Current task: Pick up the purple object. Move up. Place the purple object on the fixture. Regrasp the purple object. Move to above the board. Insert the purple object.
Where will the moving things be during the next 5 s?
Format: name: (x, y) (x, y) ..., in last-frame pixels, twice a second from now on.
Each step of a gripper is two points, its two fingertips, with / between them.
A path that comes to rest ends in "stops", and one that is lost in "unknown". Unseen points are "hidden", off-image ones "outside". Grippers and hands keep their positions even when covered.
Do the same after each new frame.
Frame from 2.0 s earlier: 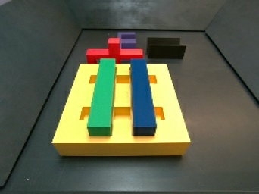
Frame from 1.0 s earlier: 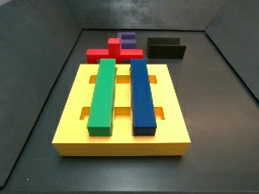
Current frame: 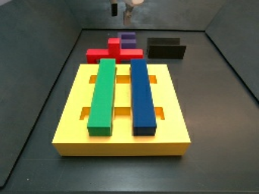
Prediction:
purple three-legged block: (125, 45) (125, 45) (125, 45) (125, 45) (125, 45) (125, 45) (125, 45) (125, 45) (125, 46) (125, 46) (125, 34)
robot gripper: (115, 16)/(127, 26) (116, 23)/(122, 33) (115, 27)/(120, 38) (114, 32)/(117, 43) (113, 37)/(113, 48) (113, 41)/(112, 52) (113, 42)/(112, 52) (112, 43)/(111, 49) (113, 45)/(112, 50) (112, 46)/(111, 50) (111, 33)/(110, 38)

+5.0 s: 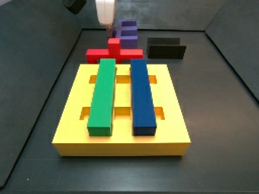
purple three-legged block: (125, 34) (133, 28) (136, 23) (136, 22) (136, 22) (136, 22) (139, 23) (144, 24) (154, 23) (162, 24) (169, 28)
robot gripper: (111, 33)/(110, 38) (116, 28)/(117, 32) (117, 23)/(122, 26) (118, 23)/(126, 25) (119, 23)/(131, 24) (122, 23)/(135, 24) (129, 23)/(143, 24) (138, 21)/(153, 23) (150, 19)/(164, 19) (160, 18)/(175, 18) (168, 21)/(182, 21)

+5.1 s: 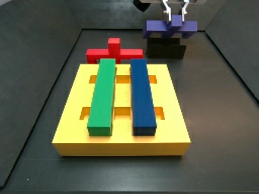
purple three-legged block: (171, 28) (172, 36) (170, 38) (168, 41) stops
robot gripper: (170, 21)/(183, 22) (168, 30)/(181, 30) (166, 33)/(179, 33) (157, 34)/(185, 34) (160, 36)/(188, 36) (160, 37)/(189, 37) (160, 35)/(188, 35) (159, 32)/(187, 32) (159, 36)/(188, 37) (159, 39)/(187, 40) (158, 42)/(185, 41)

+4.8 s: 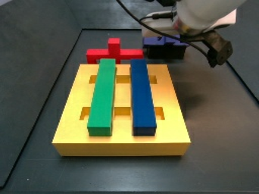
purple three-legged block: (168, 41) (168, 41) (167, 40) (165, 40) (163, 40) (168, 14) hidden hidden hidden hidden (121, 3)
robot gripper: (158, 40)/(186, 40) (157, 44)/(184, 43) (162, 41)/(177, 41) (160, 41)/(175, 41) (158, 41)/(173, 41) (164, 14)/(179, 13) outside outside outside outside outside

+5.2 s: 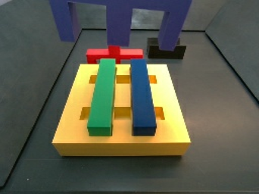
purple three-legged block: (120, 6) (122, 13) (128, 57) (131, 67) (134, 78) (128, 83) (119, 88) (122, 94) (123, 91) (120, 96) (121, 94)
robot gripper: outside outside (114, 39)/(146, 40) (117, 53)/(148, 53) (120, 66)/(149, 66) (113, 74)/(142, 73) (104, 80)/(132, 79) (108, 87)/(135, 86) (109, 85)/(135, 84) (106, 93)/(132, 92) (107, 90)/(134, 89)

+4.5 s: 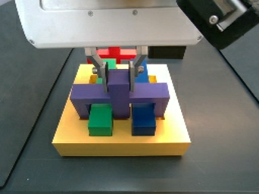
purple three-legged block: (120, 96) (121, 94) (122, 92) (123, 90) (122, 91) (122, 91) (121, 87) (121, 93) (121, 93) (122, 88) (121, 82)
robot gripper: (106, 93)/(132, 92) (107, 90)/(134, 89) (109, 87)/(135, 86) (110, 84)/(136, 84) (110, 84)/(136, 84) (110, 85)/(136, 84) (109, 80)/(136, 81) (109, 86)/(136, 87) (108, 87)/(136, 87) (111, 80)/(138, 82) (111, 73)/(138, 75)

